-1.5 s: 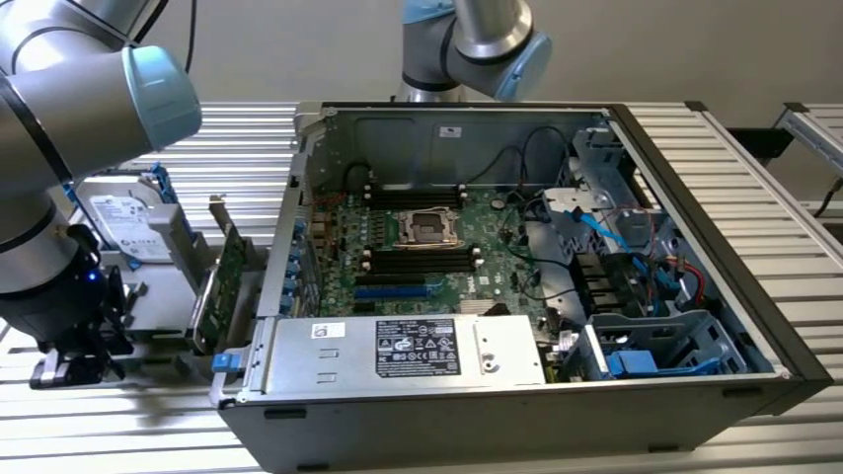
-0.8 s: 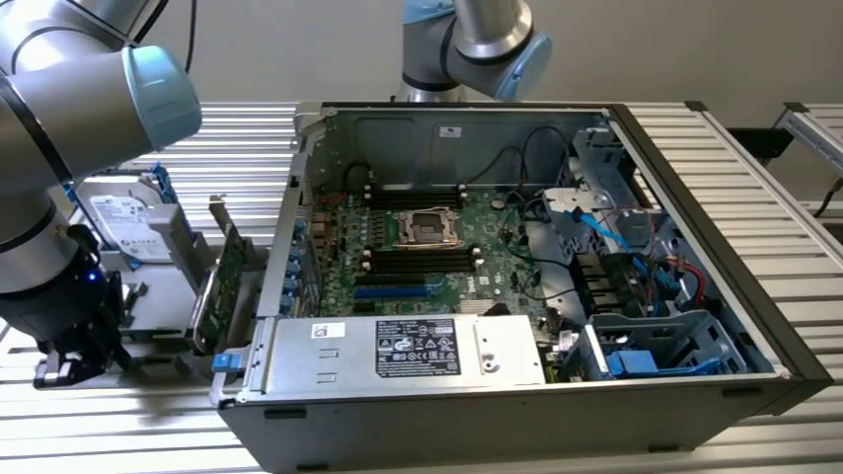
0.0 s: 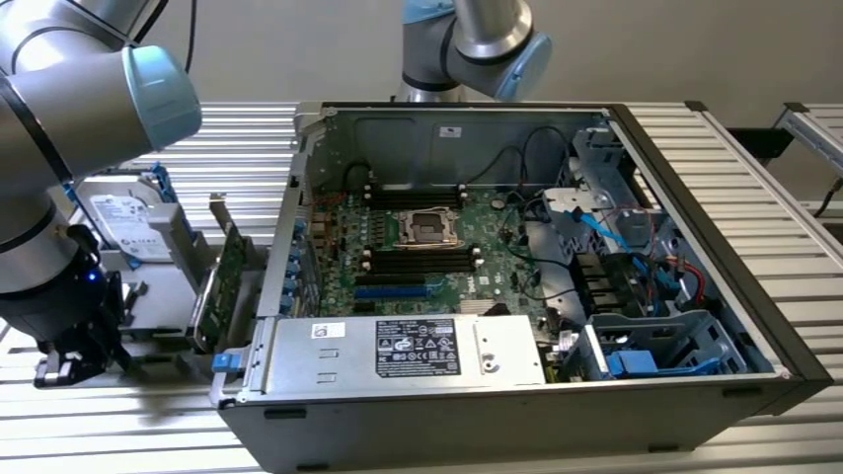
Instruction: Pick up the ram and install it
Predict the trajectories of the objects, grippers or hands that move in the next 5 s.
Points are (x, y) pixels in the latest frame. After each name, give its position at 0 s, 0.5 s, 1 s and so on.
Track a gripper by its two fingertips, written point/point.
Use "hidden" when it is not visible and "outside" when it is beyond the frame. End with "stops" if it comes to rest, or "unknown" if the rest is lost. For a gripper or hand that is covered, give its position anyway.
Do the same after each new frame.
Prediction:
green RAM stick: (116, 363) (111, 359) (106, 354) (96, 344) (84, 335) (76, 323) (70, 309) (69, 295) (68, 281) (70, 263) (81, 246)
gripper: (119, 367)/(118, 370) (119, 366)/(118, 370) (112, 360)/(111, 363) (102, 349)/(100, 353) (91, 338)/(90, 341) (83, 326)/(82, 329) (82, 312)/(80, 316) (82, 297)/(80, 301) (82, 281)/(80, 285) (86, 263)/(84, 266) (97, 247)/(95, 251)

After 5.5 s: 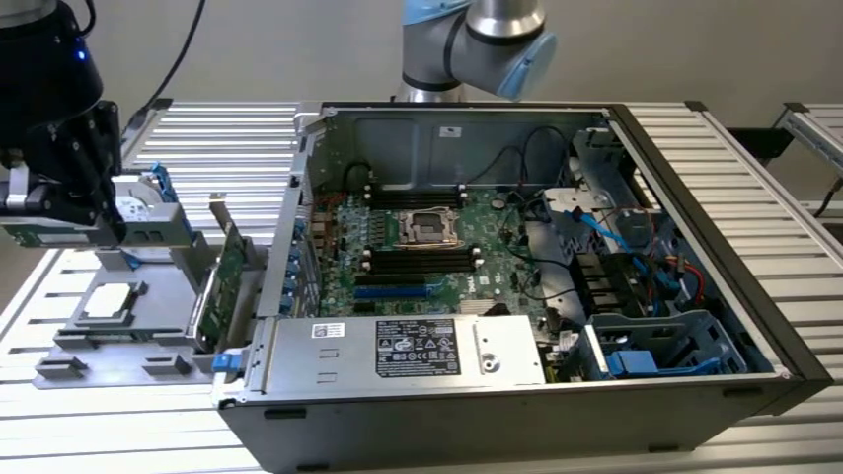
green RAM stick: (96, 234) (114, 226) (133, 220) (151, 215) (170, 211) (192, 206) (214, 201) (237, 196) (260, 192) (284, 188) (307, 184)
gripper: (113, 236)/(111, 239) (131, 226)/(129, 229) (148, 221)/(147, 224) (167, 216)/(166, 219) (186, 212)/(185, 214) (205, 206)/(204, 209) (227, 202)/(227, 205) (252, 198)/(251, 201) (276, 194)/(275, 197) (299, 190)/(298, 193) (320, 186)/(320, 189)

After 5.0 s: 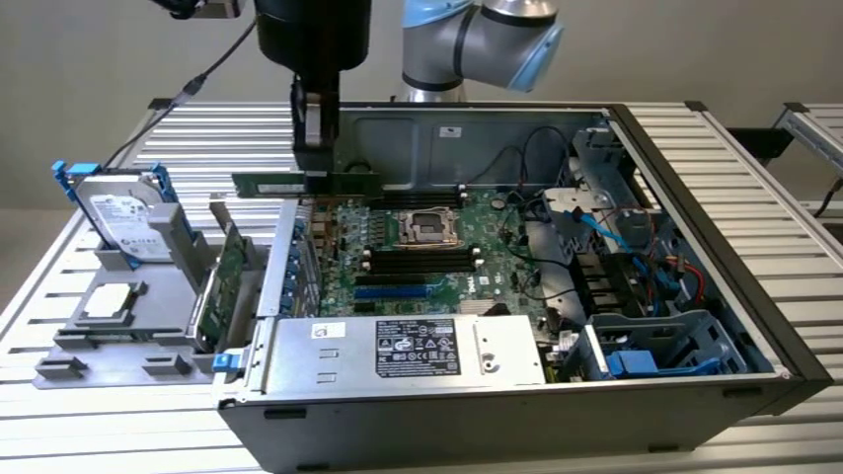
green RAM stick: (307, 184) (329, 181) (349, 176) (369, 171) (384, 168) (400, 164) (412, 162) (423, 160) (433, 158) stops
gripper: (320, 186)/(320, 189) (341, 182)/(341, 184) (360, 177)/(360, 180) (378, 172)/(378, 174) (393, 167)/(394, 169) (406, 165)/(406, 167) (417, 162)/(417, 165) (428, 160)/(428, 162) (440, 158)/(440, 160) stops

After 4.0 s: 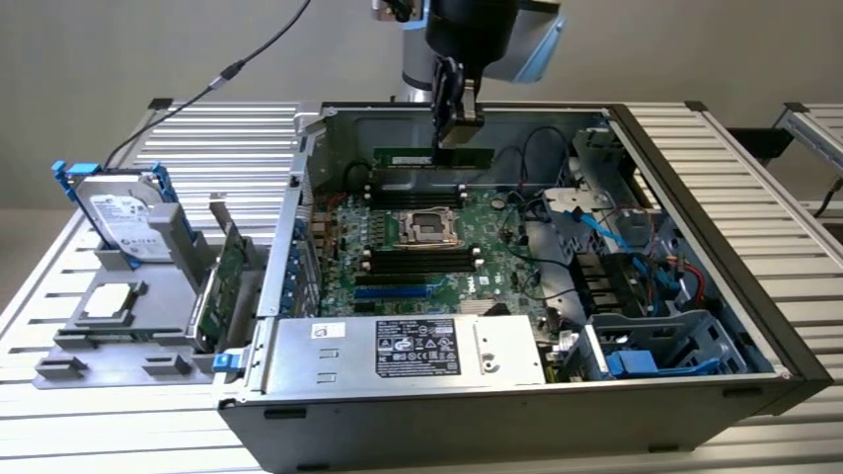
green RAM stick: (433, 158) (434, 159) (435, 159) (436, 160) (437, 161) (437, 162) (435, 175) (434, 185) (432, 194) (430, 200) (429, 205)
gripper: (440, 158)/(440, 160) (442, 161)/(442, 163) (442, 161)/(442, 163) (442, 161)/(442, 163) (442, 161)/(442, 163) (442, 162)/(442, 164) (442, 174)/(442, 176) (442, 187)/(442, 189) (438, 193)/(439, 195) (437, 199)/(437, 202) (436, 205)/(436, 208)

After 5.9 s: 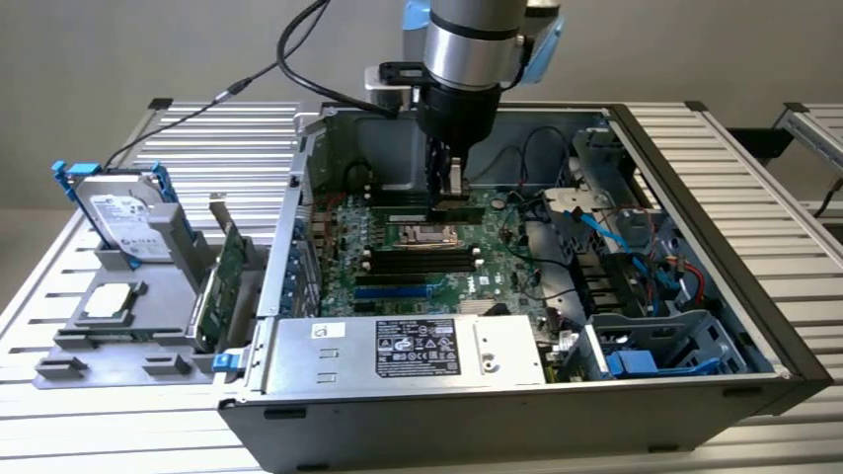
green RAM stick: (427, 216) (425, 222) (424, 227) (424, 233) (423, 240) (423, 244) (423, 248) stops
gripper: (434, 216)/(434, 218) (431, 222)/(432, 224) (431, 227)/(431, 230) (430, 233)/(430, 235) (430, 238)/(430, 240) (429, 243)/(430, 245) (429, 248)/(429, 250) stops

